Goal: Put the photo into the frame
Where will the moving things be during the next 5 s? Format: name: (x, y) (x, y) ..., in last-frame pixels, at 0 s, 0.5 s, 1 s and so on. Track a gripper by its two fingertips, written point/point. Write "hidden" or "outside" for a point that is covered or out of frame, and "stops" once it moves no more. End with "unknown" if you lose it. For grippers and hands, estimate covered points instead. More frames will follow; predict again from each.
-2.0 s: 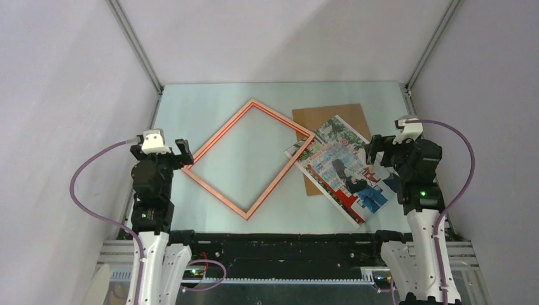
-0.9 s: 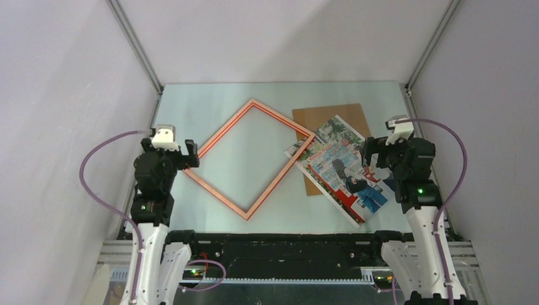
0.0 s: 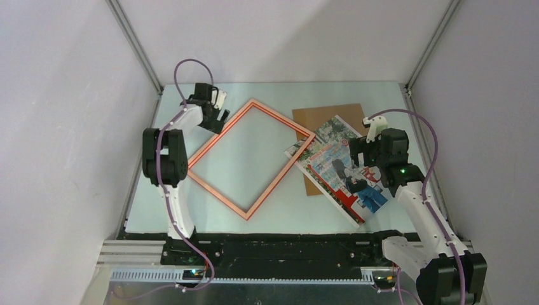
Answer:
orange wooden picture frame: (249, 156) (249, 156) (249, 156) (249, 156) (251, 159) (237, 154) (233, 154) stops
robot's left gripper: (199, 123)/(217, 131) (204, 131)/(221, 139) (209, 135)/(223, 142) (209, 143)/(219, 146) (209, 153)/(210, 153) (196, 160)/(196, 160) (189, 165)/(189, 165) (184, 164)/(192, 163) (179, 152)/(199, 150) (243, 124)/(260, 128) (297, 128)/(313, 132)
robot's right gripper: (352, 154)/(376, 148) (352, 154)/(376, 148) (352, 154)/(376, 148) (351, 154)/(376, 148) (351, 154)/(375, 148) (351, 155)/(375, 148) (353, 157)/(377, 151) (368, 156)/(392, 156) (373, 146)/(395, 149) (373, 137)/(393, 141) (371, 133)/(389, 139)

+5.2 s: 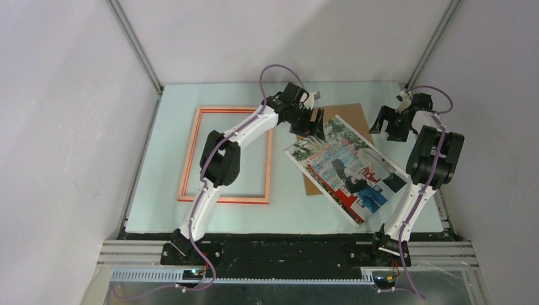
clear plastic sheet: (346, 169) (346, 169) (346, 169) (346, 169) (346, 169) (346, 169) (346, 169) (346, 167) (342, 163) (332, 151) (315, 136)
robot's left gripper: (308, 136)/(324, 138) (310, 146)/(325, 147) (308, 149)/(324, 149) (309, 150)/(325, 150) (309, 150)/(325, 151) (308, 152)/(323, 153) (307, 153)/(322, 155) (307, 153)/(322, 156) (301, 155)/(316, 157) (275, 128)/(288, 129) (259, 128)/(272, 128)
robot's right gripper: (371, 132)/(387, 139) (370, 133)/(386, 140) (368, 133)/(383, 140) (367, 131)/(381, 139) (369, 131)/(381, 137) (369, 129)/(379, 132) (367, 139)/(373, 140) (368, 139)/(372, 140) (367, 139)/(367, 139) (365, 128)/(365, 128) (351, 114)/(351, 114)

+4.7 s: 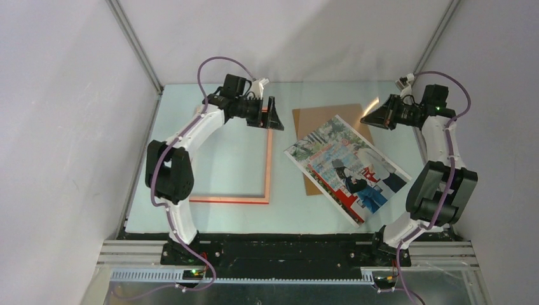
clear plastic sheet: (324, 142) (306, 131) (287, 119) (280, 119) (278, 123) (278, 128) (280, 131) (278, 133) (269, 134) (252, 140) (235, 146)
robot's left gripper: (269, 127)/(283, 128) (244, 123)/(257, 123) (241, 119)/(252, 120) (245, 114)/(252, 114) (244, 114)/(248, 112) (250, 117)/(251, 116) (250, 119)/(251, 118) (250, 118)/(250, 118) (245, 119)/(245, 119) (221, 129)/(221, 129) (206, 135)/(206, 135)
robot's right gripper: (361, 120)/(361, 120) (334, 110)/(334, 110) (314, 105)/(314, 105) (311, 113)/(311, 113) (309, 118)/(309, 118) (304, 123)/(304, 123) (310, 125)/(310, 125) (310, 125)/(310, 125) (307, 126)/(312, 128) (306, 127)/(315, 129) (287, 134)/(299, 135)

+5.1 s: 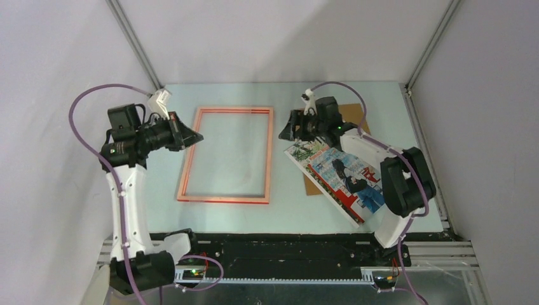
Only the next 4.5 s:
orange wooden picture frame: (229, 154) (229, 154) (229, 154) (230, 154) (232, 154) (235, 154) (238, 155) (241, 155) (244, 155) (247, 156)
clear plastic sheet: (230, 148) (222, 152) (218, 153) (220, 153) (223, 154) (228, 154) (233, 154) (238, 154) (243, 155) (247, 155)
robot's left gripper: (202, 136)/(202, 136) (194, 138)/(194, 138) (195, 139)/(195, 139) (198, 141)/(198, 141) (203, 135)/(203, 135) (208, 123)/(208, 123) (211, 116)/(211, 116) (217, 116)/(217, 116) (224, 121)/(224, 121) (227, 131)/(227, 131)
robot's right gripper: (280, 137)/(292, 136) (270, 151)/(283, 149) (265, 158)/(278, 156) (268, 159)/(275, 157) (276, 157)/(279, 156) (288, 153)/(290, 153) (286, 155)/(294, 154) (297, 140)/(309, 139) (306, 138)/(318, 138) (300, 141)/(310, 139)

